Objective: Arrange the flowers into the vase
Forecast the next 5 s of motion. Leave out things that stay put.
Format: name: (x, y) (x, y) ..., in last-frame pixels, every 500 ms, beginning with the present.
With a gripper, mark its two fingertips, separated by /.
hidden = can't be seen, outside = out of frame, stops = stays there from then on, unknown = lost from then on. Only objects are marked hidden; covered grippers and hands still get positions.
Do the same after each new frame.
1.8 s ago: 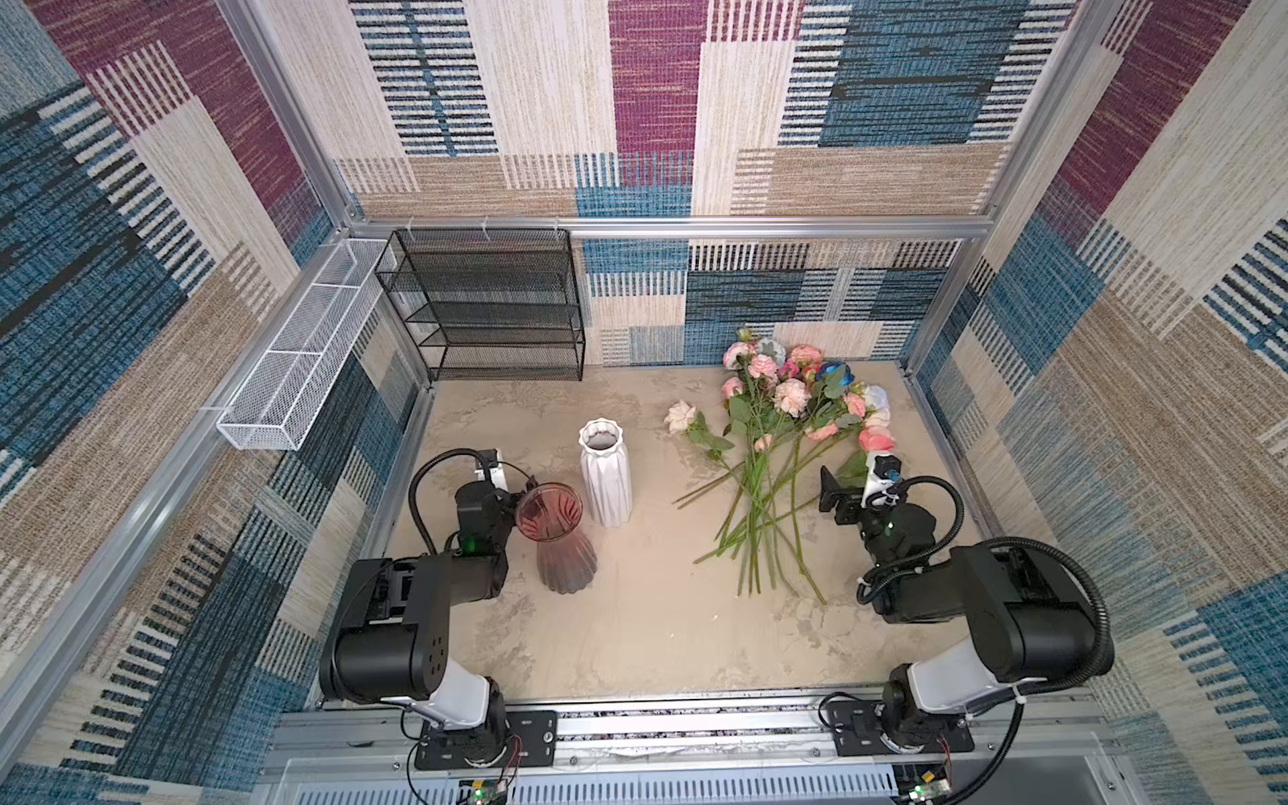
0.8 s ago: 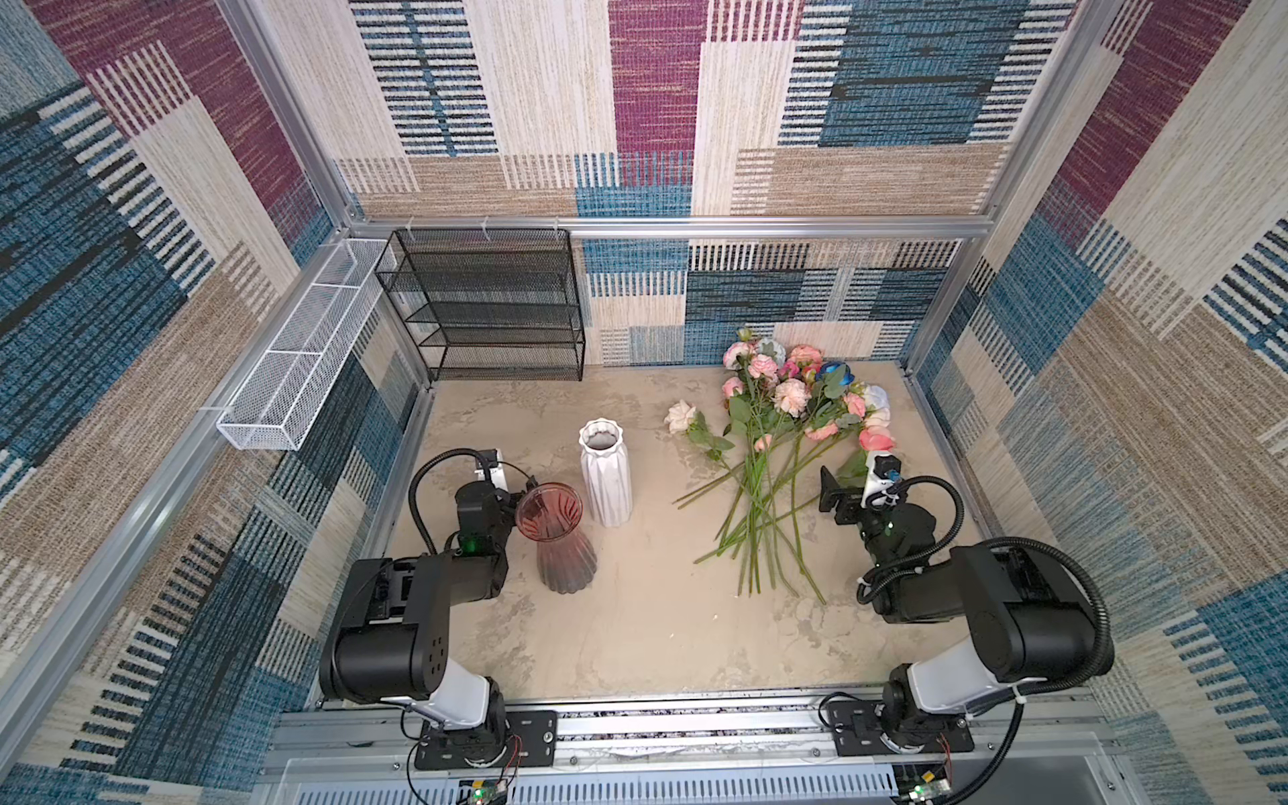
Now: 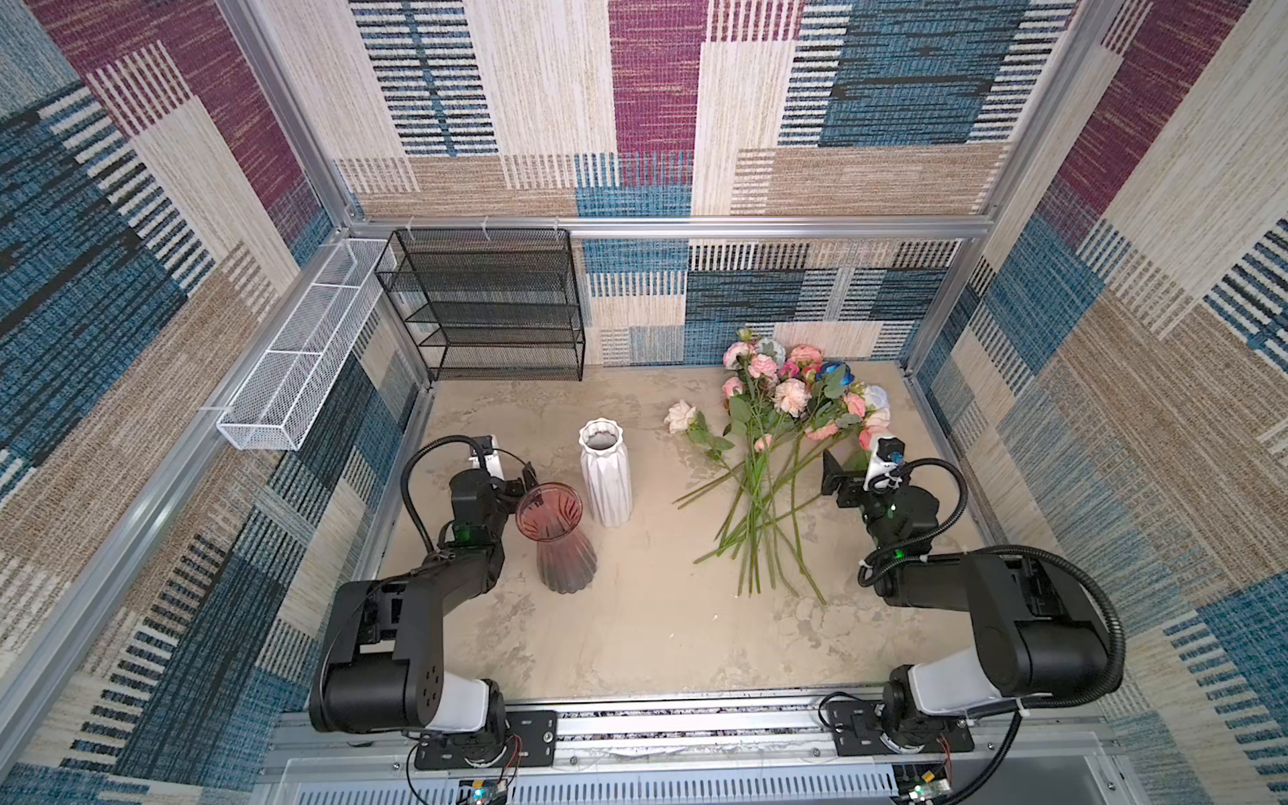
white ribbed vase: (606, 473) (606, 473) (606, 473) (606, 473) (606, 473) (603, 471) (596, 467) (574, 452) stops
red glass vase: (557, 537) (557, 537) (557, 537) (557, 537) (557, 537) (557, 537) (557, 537) (557, 537) (557, 537) (593, 537) (629, 536)
robot's left gripper: (478, 471)/(529, 466) (440, 447)/(497, 433) (439, 449)/(477, 413) (464, 437)/(490, 404) (480, 486)/(500, 459) (485, 497)/(502, 475) (485, 501)/(500, 481) (493, 523)/(505, 505) (509, 543)/(521, 525) (548, 558)/(562, 543) (610, 542)/(626, 532)
robot's right gripper: (827, 452)/(877, 449) (844, 440)/(895, 448) (818, 412)/(855, 431) (696, 478)/(731, 466) (633, 545)/(663, 519) (618, 531)/(647, 508) (606, 522)/(631, 500) (586, 505)/(609, 485) (588, 505)/(615, 484) (643, 510)/(675, 492) (728, 475)/(765, 473)

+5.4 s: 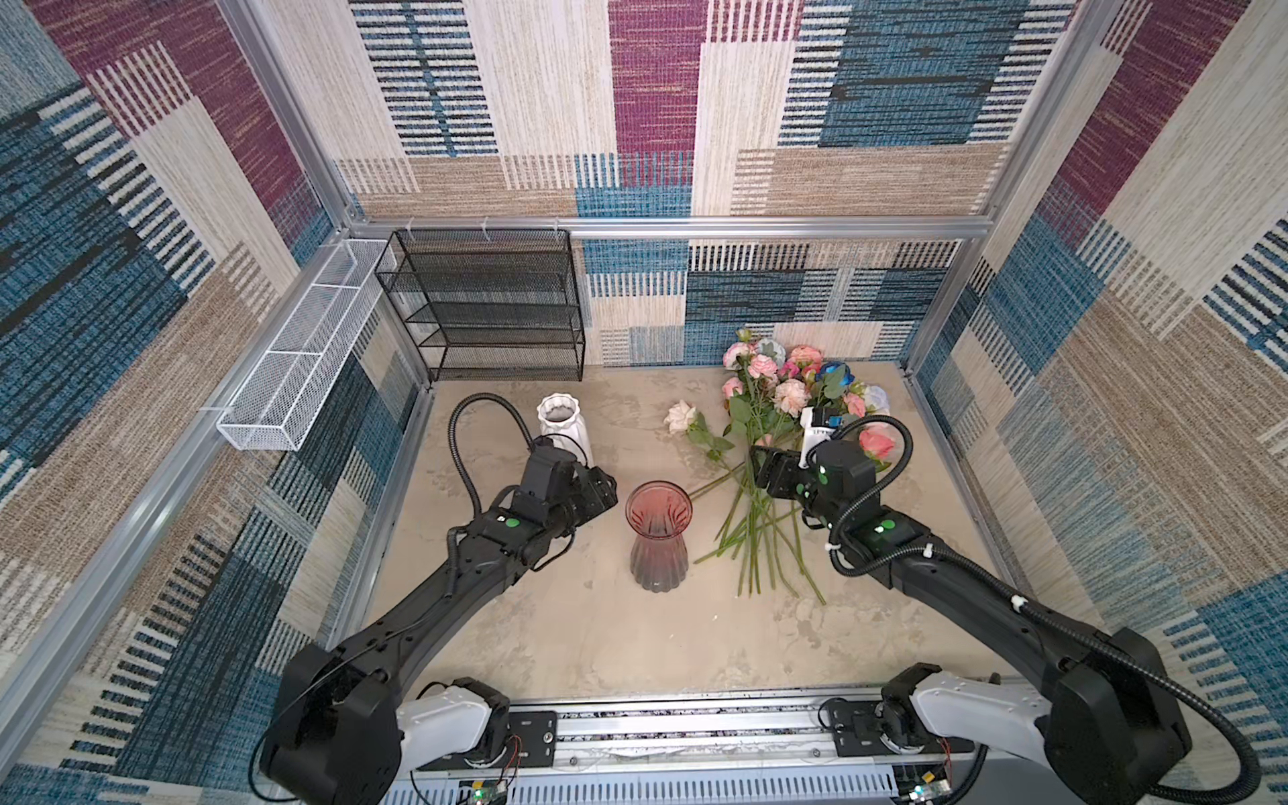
single cream rose: (728, 475) (728, 475) (729, 475) (737, 464) (761, 401) (769, 280) (696, 284) (642, 363) (643, 419) (642, 410) (652, 409)
robot's left gripper: (583, 500)/(616, 482) (563, 478)/(612, 461) (559, 494)/(604, 475) (564, 489)/(606, 471) (550, 479)/(592, 463) (536, 472)/(581, 458) (535, 474)/(580, 461) (535, 477)/(579, 464) (542, 479)/(585, 466) stops
robot's right gripper: (752, 449)/(786, 454) (726, 457)/(746, 456) (724, 470)/(737, 466) (730, 462)/(733, 461) (743, 409)/(747, 408) (764, 326)/(768, 324) (669, 339)/(673, 335) (645, 417)/(648, 413) (641, 459)/(659, 439) (687, 460)/(711, 444) (755, 464)/(771, 464)

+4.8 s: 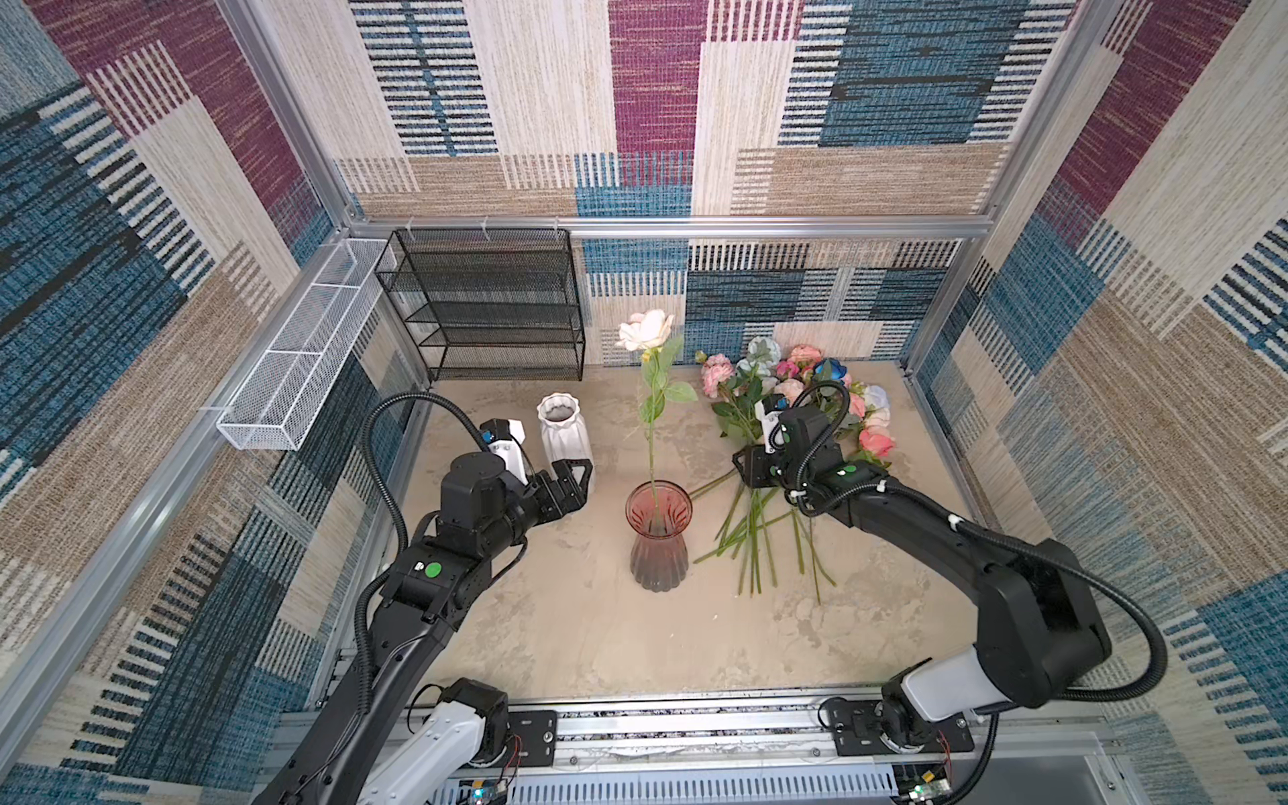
pink multi-bloom flower stem: (757, 449) (757, 449) (763, 436) (789, 395) (841, 332) (696, 252) (576, 282) (558, 261) (543, 246) (578, 264) (620, 328)
robot's left gripper: (545, 479)/(589, 464) (550, 488)/(593, 474) (553, 491)/(596, 476) (558, 486)/(599, 472) (561, 464)/(600, 459) (605, 418)/(624, 431) (630, 397)/(640, 418) (636, 399)/(637, 401) (614, 368)/(616, 370) (622, 356)/(625, 358) (646, 412)/(649, 414)
robot's right gripper: (735, 458)/(753, 457) (769, 484)/(785, 485) (776, 488)/(779, 488) (778, 471)/(781, 471) (809, 434)/(811, 434) (713, 425)/(715, 422) (641, 460)/(642, 457) (630, 478)/(635, 464) (681, 466)/(702, 434) (700, 464)/(724, 434) (698, 472)/(723, 444)

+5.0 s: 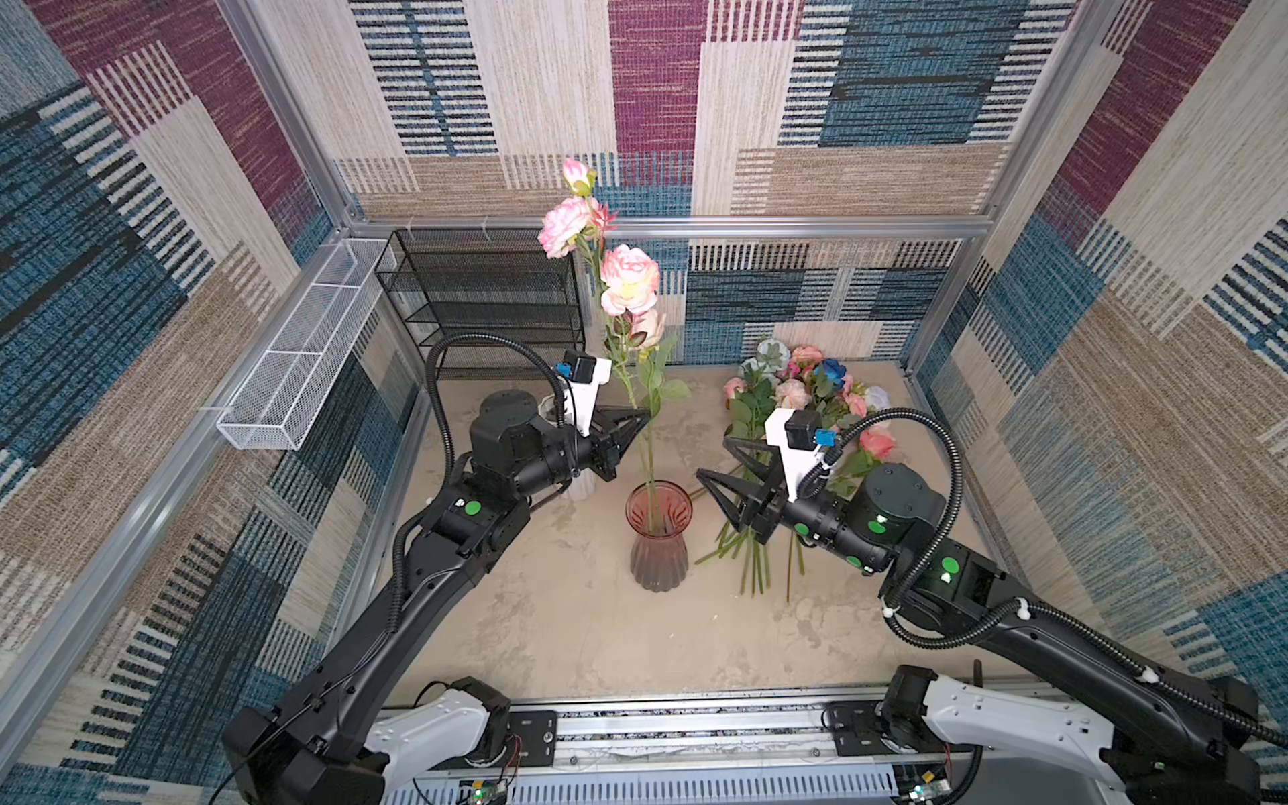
pink multi-bloom flower stem: (620, 328) (625, 375) stops
cream multi-bloom flower stem: (793, 453) (793, 453) (793, 453) (793, 453) (793, 453) (792, 452) (790, 442) (803, 382) (811, 227) (767, 211) (696, 338)
robot's left gripper: (646, 412)/(649, 414) (623, 413)/(655, 431) (583, 416)/(624, 435) (545, 460)/(596, 472) (554, 471)/(603, 481) stops
robot's right gripper: (698, 472)/(723, 444) (698, 476)/(728, 444) (703, 474)/(736, 448) (753, 447)/(783, 448) (767, 454)/(783, 458) (764, 453)/(774, 456) (772, 451)/(773, 452) (798, 414)/(800, 415) (786, 317)/(788, 317) (733, 317)/(734, 316) (691, 406)/(692, 404)

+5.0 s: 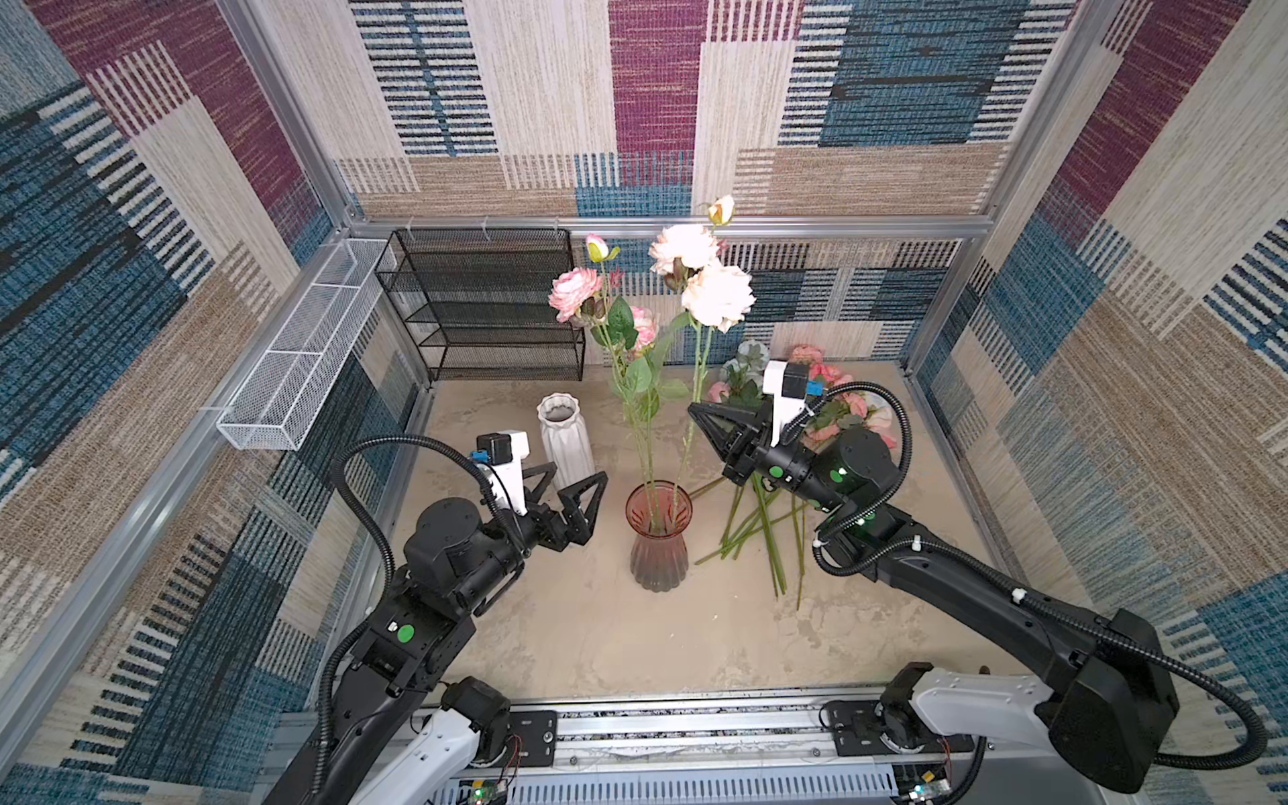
cream multi-bloom flower stem: (696, 338) (682, 394) (714, 405) (687, 395) (676, 391) stops
blue rose: (795, 463) (795, 463) (795, 463) (795, 463) (795, 463) (800, 448) (809, 424) (751, 401) (675, 380) (600, 358) (611, 342)
robot's left gripper: (556, 466)/(605, 476) (560, 464)/(609, 474) (562, 464)/(610, 475) (561, 465)/(609, 476) (565, 468)/(613, 479) (564, 469)/(612, 481) (564, 465)/(612, 477) (584, 445)/(626, 466) (628, 421)/(648, 453) (642, 422)/(652, 442) (646, 425)/(647, 427)
robot's right gripper: (691, 406)/(692, 404) (670, 451)/(683, 438) (693, 477)/(712, 456) (727, 507)/(742, 500) (794, 476)/(810, 482) (799, 487)/(807, 490) (807, 471)/(809, 472) (824, 413)/(825, 413) (710, 438)/(711, 436) (653, 465)/(653, 463) (653, 481)/(660, 455)

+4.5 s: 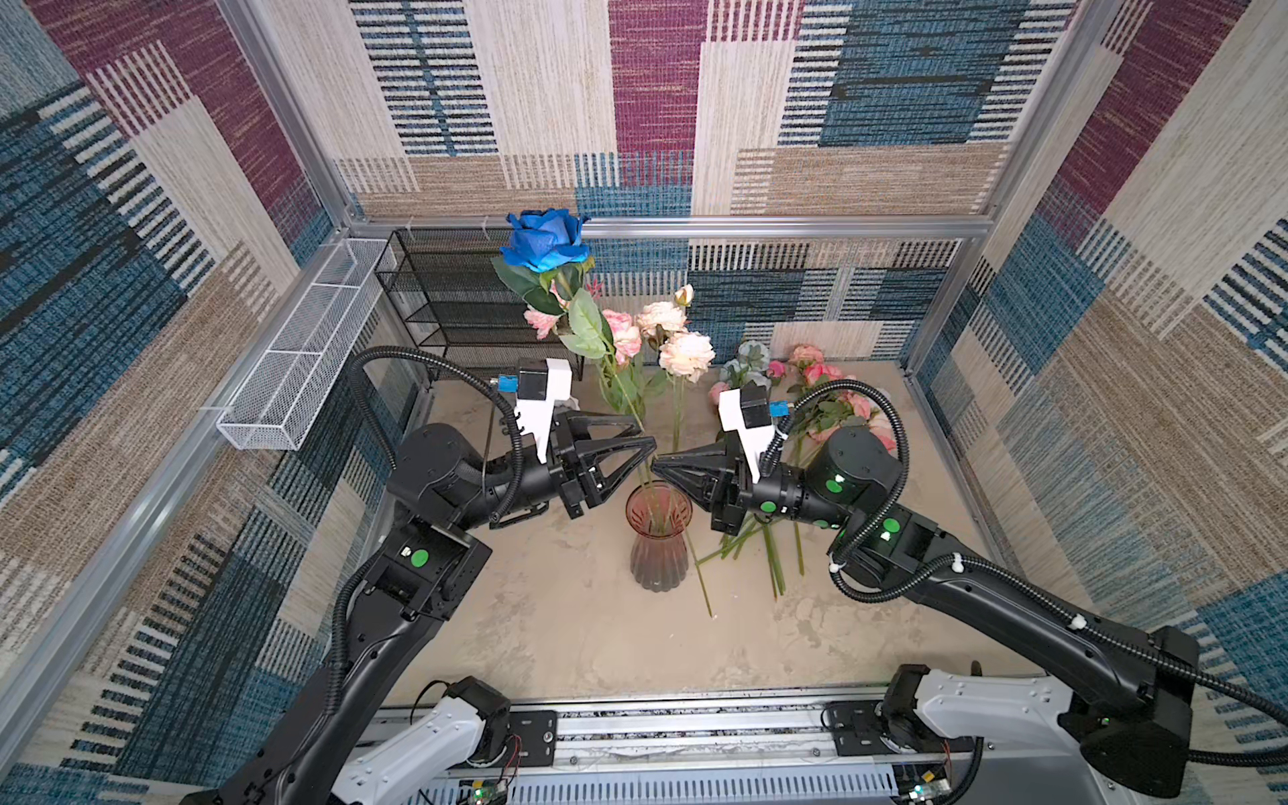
blue rose: (600, 358) (611, 342) (623, 325) (637, 332) (662, 411) (685, 398) stops
robot's left gripper: (642, 422)/(652, 442) (646, 425)/(647, 427) (635, 357)/(637, 359) (651, 370)/(653, 371) (639, 391)/(669, 413) (598, 382)/(647, 414) (578, 457)/(627, 478) (578, 473)/(625, 490) stops
robot's right gripper: (653, 465)/(653, 463) (653, 481)/(660, 455) (713, 466)/(731, 432) (725, 468)/(745, 436) (723, 472)/(746, 438) (716, 481)/(742, 457) (750, 477)/(770, 476) (752, 445)/(764, 448) (737, 450)/(749, 451) (743, 458)/(749, 458) (757, 438)/(760, 438)

